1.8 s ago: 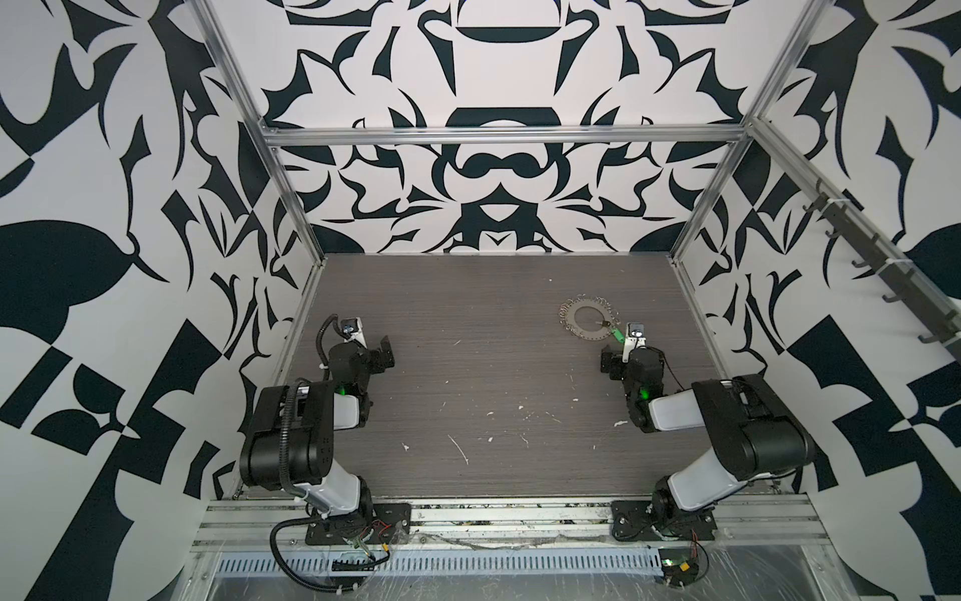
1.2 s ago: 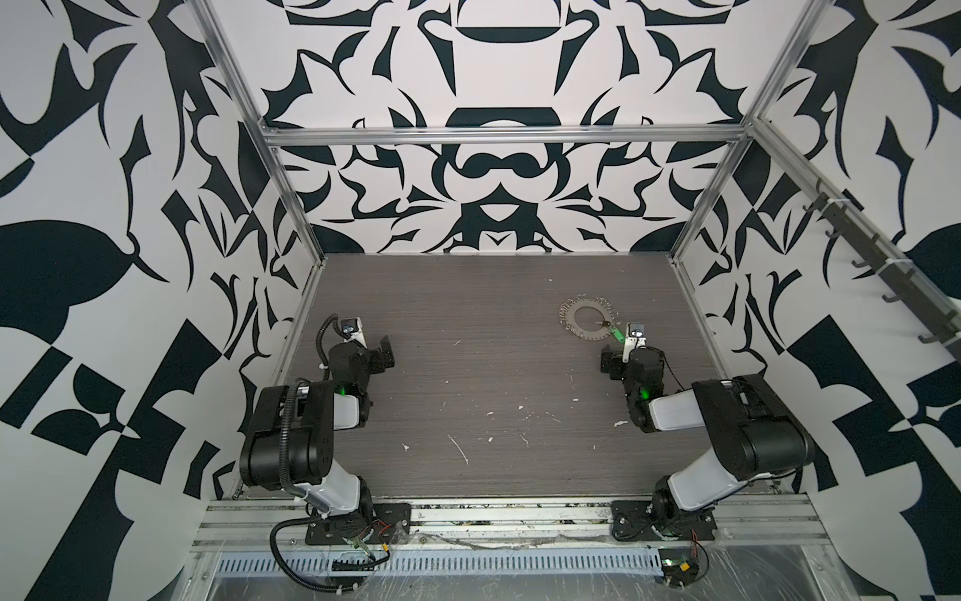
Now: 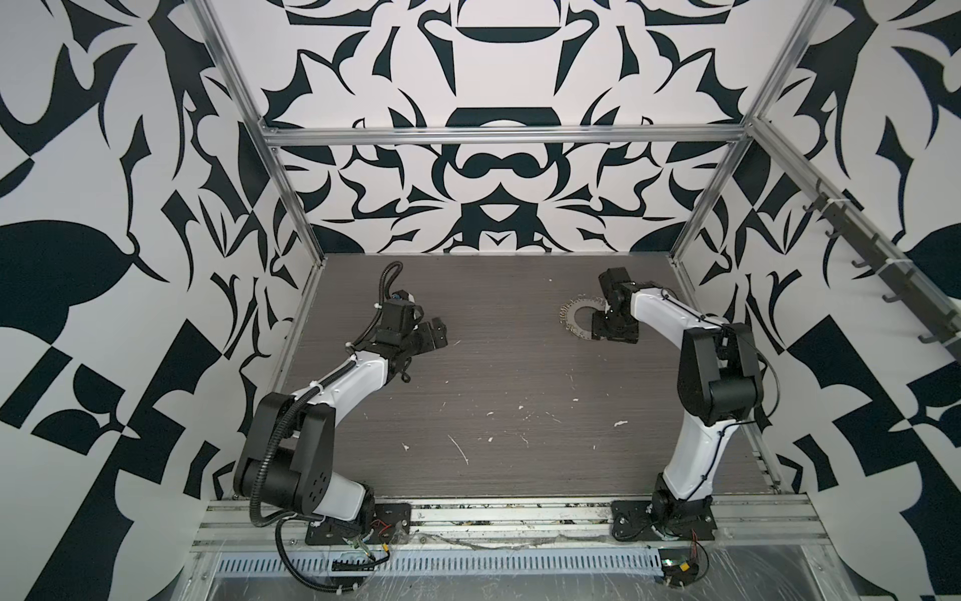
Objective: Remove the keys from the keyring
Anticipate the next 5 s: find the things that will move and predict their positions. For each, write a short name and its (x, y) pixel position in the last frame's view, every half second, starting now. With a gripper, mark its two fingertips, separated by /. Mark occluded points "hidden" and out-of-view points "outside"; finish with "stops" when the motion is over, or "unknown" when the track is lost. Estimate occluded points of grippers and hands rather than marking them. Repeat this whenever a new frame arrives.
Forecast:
large metal keyring with small rings: (587, 317) (587, 317) (587, 317) (587, 317) (587, 317) (587, 317) (587, 317) (587, 317) (584, 316) (532, 341) (515, 365)
key with green tag: hidden (616, 332) (616, 332) (615, 332) (617, 334) (615, 334) (615, 335) (616, 337) (613, 334) (554, 327) (526, 332)
robot's left gripper: (412, 338)/(444, 329) (419, 340)/(449, 331) (423, 337)/(453, 328) (427, 335)/(457, 327) (428, 338)/(459, 330) (431, 334)/(462, 326) (431, 334)/(462, 327) (431, 335)/(462, 327) (431, 333)/(463, 326) (436, 304)/(465, 303) (458, 339)/(479, 347)
robot's right gripper: (599, 336)/(622, 339) (607, 327)/(618, 328) (615, 327)/(623, 329) (622, 335)/(626, 337) (624, 337)/(627, 338) (620, 329)/(624, 330) (614, 326)/(620, 329) (610, 332)/(615, 334) (608, 328)/(608, 328) (555, 319)/(555, 319) (525, 344)/(525, 344)

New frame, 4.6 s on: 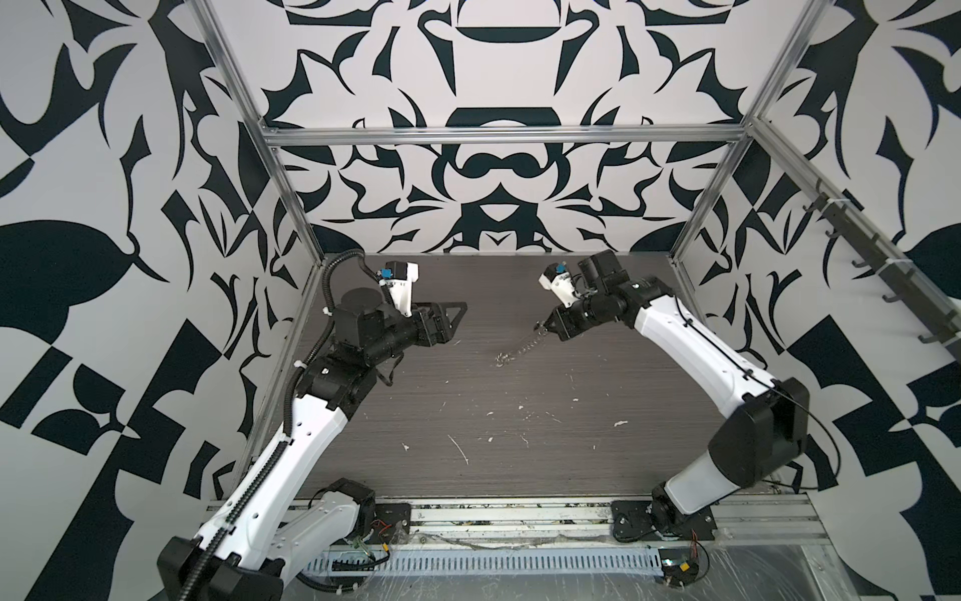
large metal keyring with small rings: (521, 346) (514, 370) (520, 376) (513, 387) (506, 392) (512, 395) (511, 394) (510, 373) (510, 364) stops
key with green tag: (542, 326) (522, 334) (515, 338) (518, 348) (515, 352) (511, 353) (512, 353) (520, 335) (525, 328) stops
robot's left gripper: (438, 306)/(465, 307) (466, 342)/(485, 353) (489, 348)/(503, 368) (496, 357)/(503, 370) (501, 358)/(509, 374) (508, 363)/(513, 374) (504, 365)/(505, 368) (484, 341)/(498, 359) (497, 336)/(513, 355) (507, 340)/(520, 353) (514, 340)/(517, 343)
robot's right gripper: (546, 327)/(546, 327) (522, 341)/(522, 341) (517, 349)/(517, 349) (518, 360)/(518, 360) (518, 363)/(518, 363) (516, 364)/(516, 364) (516, 364)/(516, 364) (520, 347)/(520, 347) (526, 332)/(526, 332) stops

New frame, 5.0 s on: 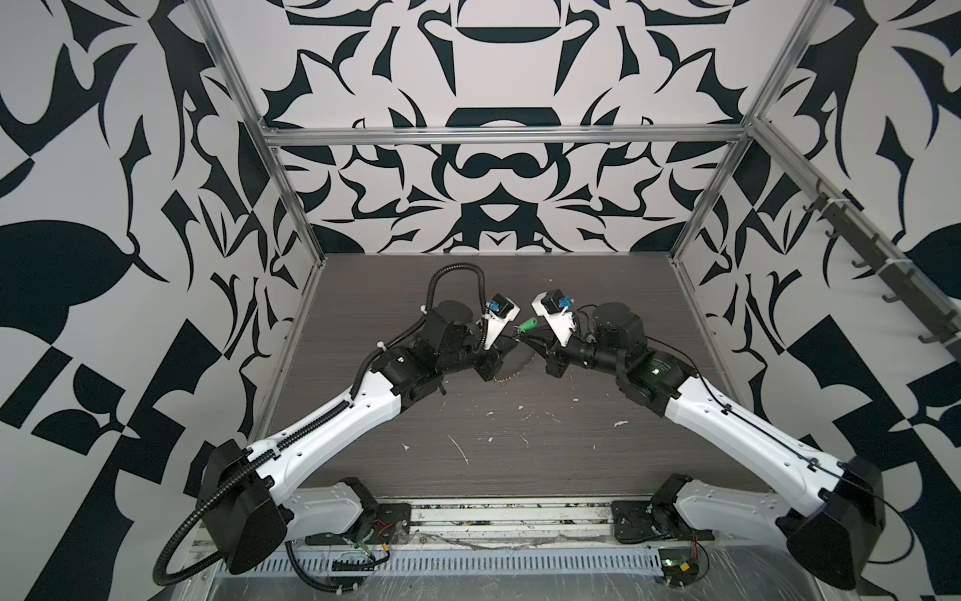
large metal keyring with small rings: (509, 356) (500, 359) (489, 380) (471, 382) (465, 378) (468, 381) stops
key with green tag: (527, 326) hidden (509, 389) hidden hidden hidden hidden hidden hidden hidden hidden
robot's left gripper: (514, 340)/(517, 343) (508, 351)/(508, 351) (492, 368)/(492, 368) (475, 382)/(475, 382) (473, 377)/(473, 377) (484, 377)/(484, 377) (487, 378)/(487, 378) stops
robot's right gripper: (522, 336)/(522, 336) (518, 351)/(531, 330) (542, 378)/(553, 346) (528, 397)/(534, 367) (523, 399)/(526, 371) (513, 401)/(514, 376) (507, 393)/(508, 369) (504, 394)/(505, 371) (501, 398)/(501, 376) (497, 398)/(496, 386) (498, 394)/(498, 393)

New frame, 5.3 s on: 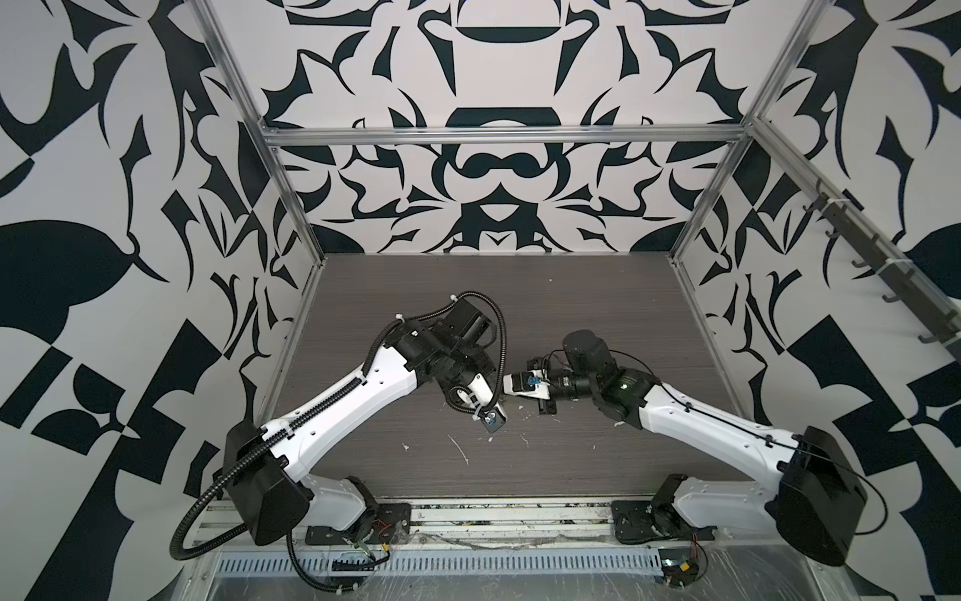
large metal keyring with small rings: (478, 389) (508, 389) (516, 383) (517, 353) (517, 354) (507, 356) (512, 353) (515, 345) stops
robot's left gripper: (487, 386)/(487, 386) (495, 366)/(485, 381) (501, 339)/(506, 358) (499, 327)/(511, 346) (498, 319)/(514, 337) (480, 309)/(496, 325) (497, 336)/(502, 343) (505, 331)/(510, 339) (509, 321)/(514, 328) (510, 315)/(517, 322) (510, 310)/(515, 315)
robot's right gripper: (502, 391)/(502, 391) (513, 378)/(513, 378) (515, 356)/(516, 356) (520, 336)/(520, 336) (521, 334)/(521, 334) (523, 333)/(523, 333) (522, 331)/(522, 331) (521, 321)/(521, 321) stops

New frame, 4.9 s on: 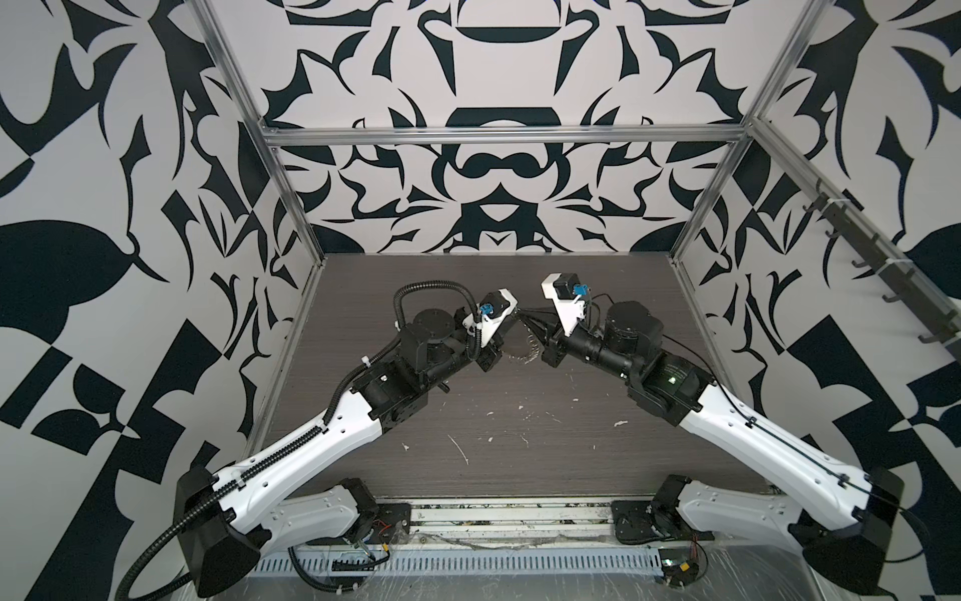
large metal keyring with small rings: (518, 338) (518, 338) (515, 342) (520, 349) (518, 347) (515, 357) stops
key with green tag: hidden (526, 304) (525, 301) (515, 305) hidden (523, 336) (529, 343) (529, 344) stops
robot's left gripper: (510, 310)/(515, 316) (508, 305)/(512, 308) (514, 311)/(514, 311) (512, 327)/(512, 327) (508, 327)/(508, 327) (506, 324)/(506, 324) (515, 330)/(515, 330) (516, 335)/(516, 335) stops
robot's right gripper: (520, 314)/(520, 314) (521, 313)/(521, 313) (521, 315)/(521, 315) (525, 320)/(525, 320) (522, 326)/(524, 323) (536, 339)/(545, 320) (532, 336)/(535, 319) (527, 337)/(528, 325) (522, 333)/(522, 332) stops

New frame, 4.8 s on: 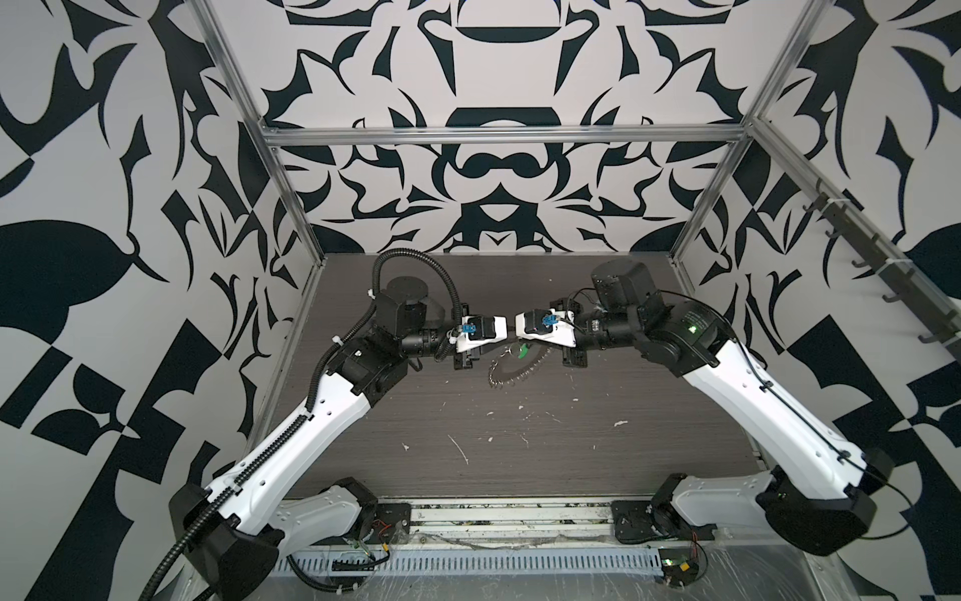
robot's right gripper: (521, 339)/(521, 339) (521, 337)/(521, 337) (526, 350)/(527, 330) (539, 347)/(542, 329) (531, 344)/(533, 334) (527, 339)/(528, 334) (525, 341)/(525, 341) (528, 342)/(528, 342) (527, 343)/(527, 343) (527, 340)/(527, 340) (545, 341)/(549, 323)

